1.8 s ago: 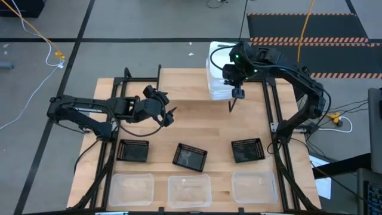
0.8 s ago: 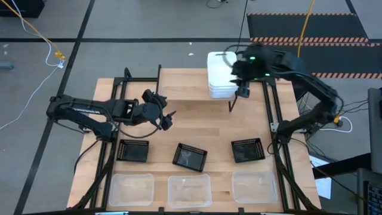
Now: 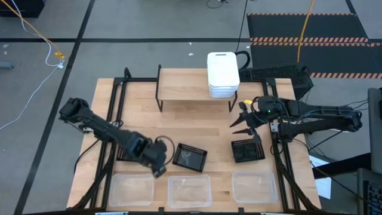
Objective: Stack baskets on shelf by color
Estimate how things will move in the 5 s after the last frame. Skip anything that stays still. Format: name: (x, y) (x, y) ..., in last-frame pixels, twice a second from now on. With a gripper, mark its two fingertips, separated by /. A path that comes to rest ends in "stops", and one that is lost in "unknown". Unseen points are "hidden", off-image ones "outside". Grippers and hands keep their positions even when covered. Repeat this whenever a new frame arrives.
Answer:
clear plastic basket: (132, 189) (132, 189) (133, 190) (138, 194) (153, 194) (181, 105) (189, 71) (190, 74) (192, 81) stops
robot's left gripper: (157, 160)/(161, 168) (150, 186)/(156, 189) (151, 191)/(155, 192) (151, 203)/(151, 203) (153, 209)/(153, 209) (170, 130)/(170, 131) (184, 93)/(184, 93) (186, 92)/(186, 92) (187, 89)/(188, 94) (186, 89)/(187, 95) (185, 84)/(186, 90)

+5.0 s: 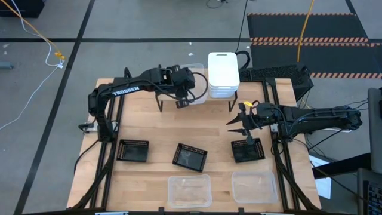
clear plastic basket: (254, 188) (254, 188) (254, 188) (254, 188) (254, 188) (254, 188) (254, 188) (254, 188) (253, 186) (249, 181) (243, 184)
robot's left gripper: (185, 84)/(186, 90) (183, 101)/(184, 107) (182, 102)/(183, 108) (182, 95)/(184, 100) (185, 101)/(186, 107) (200, 102)/(201, 109) (197, 113)/(198, 120) (196, 122)/(197, 128) (193, 119)/(195, 126) stops
robot's right gripper: (227, 130)/(226, 124) (227, 130)/(226, 125) (226, 128)/(225, 122) (226, 128)/(225, 122) (231, 149)/(228, 144) (239, 166)/(237, 160) (277, 179)/(274, 174) (277, 182)/(274, 179) (278, 179)/(274, 174) (272, 187)/(266, 182) (261, 194)/(260, 193)

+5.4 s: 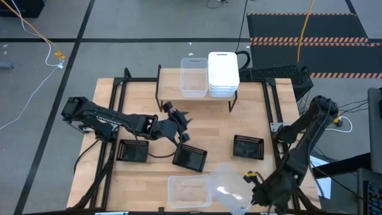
clear plastic basket: (232, 190) (207, 107) (196, 53) (196, 59) (195, 64) (192, 69) stops
robot's left gripper: (189, 112)/(192, 118) (163, 88)/(167, 93) (164, 81)/(167, 86) (162, 76)/(166, 81) (162, 77)/(166, 81) (162, 77)/(166, 81) (164, 76)/(168, 81) (182, 64)/(184, 71) (190, 73)/(190, 79) (190, 74)/(190, 80) (189, 76)/(188, 82)
robot's right gripper: (253, 204)/(253, 204) (219, 134)/(219, 134) (195, 76)/(195, 76) (198, 79)/(198, 79) (198, 82)/(198, 81) (198, 84)/(199, 81) (198, 82)/(198, 80) (215, 93)/(215, 89) (223, 103)/(223, 100) stops

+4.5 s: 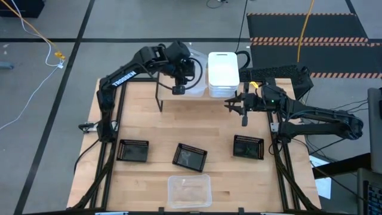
clear plastic basket: (193, 69) (191, 69) (190, 69) (192, 65) (192, 60) (189, 58) (188, 62) (188, 70) (193, 78) (194, 75) (194, 72)
robot's left gripper: (190, 74)/(190, 80) (189, 76)/(188, 82) (187, 78)/(187, 84) (187, 81)/(187, 81) (192, 76)/(192, 76) (192, 76)/(192, 77) (191, 77)/(191, 77) (189, 85)/(189, 85) (189, 96)/(189, 96) (188, 87)/(188, 87) (186, 80)/(186, 86)

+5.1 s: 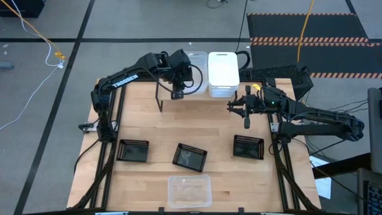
clear plastic basket: (190, 191) (190, 191) (190, 191) (190, 191) (187, 192) (192, 190) (196, 157) (205, 62) (196, 46) (195, 56) (194, 66)
robot's left gripper: (185, 80)/(185, 86) (175, 82)/(177, 88) (173, 125)/(176, 131) (173, 145)/(177, 152) (166, 152)/(171, 158) (168, 148)/(172, 154) (164, 134)/(168, 140) (148, 95)/(154, 102) (145, 83)/(151, 89) stops
robot's right gripper: (227, 108)/(227, 104) (223, 125)/(222, 121) (222, 169)/(219, 166) (215, 185)/(212, 183) (210, 188)/(207, 187) (208, 188)/(205, 188) (219, 188)/(219, 188) (207, 89)/(207, 89) (194, 66)/(194, 66) (197, 77)/(197, 77) (200, 82)/(200, 81)

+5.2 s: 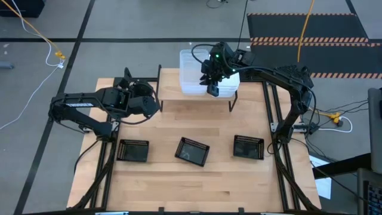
black mesh basket: (192, 152) (192, 152) (192, 152) (186, 147) (172, 117) (164, 85) (165, 86) (168, 83) stops
robot's left gripper: (147, 84)/(153, 90) (156, 99)/(162, 105) (161, 112)/(166, 117) (156, 103)/(160, 108) (142, 89)/(147, 94) (136, 88)/(141, 92) (139, 90)/(145, 94) (138, 89)/(144, 93) (140, 91)/(146, 95) (147, 92)/(152, 96) (147, 92)/(153, 96)
robot's right gripper: (200, 84)/(200, 80) (215, 115)/(213, 109) (212, 157)/(207, 151) (202, 156)/(198, 152) (176, 137)/(176, 137) (171, 94)/(171, 94) (167, 94)/(167, 94) (169, 93)/(169, 92) (176, 82)/(177, 73) (193, 76)/(195, 67) (192, 78)/(194, 71)

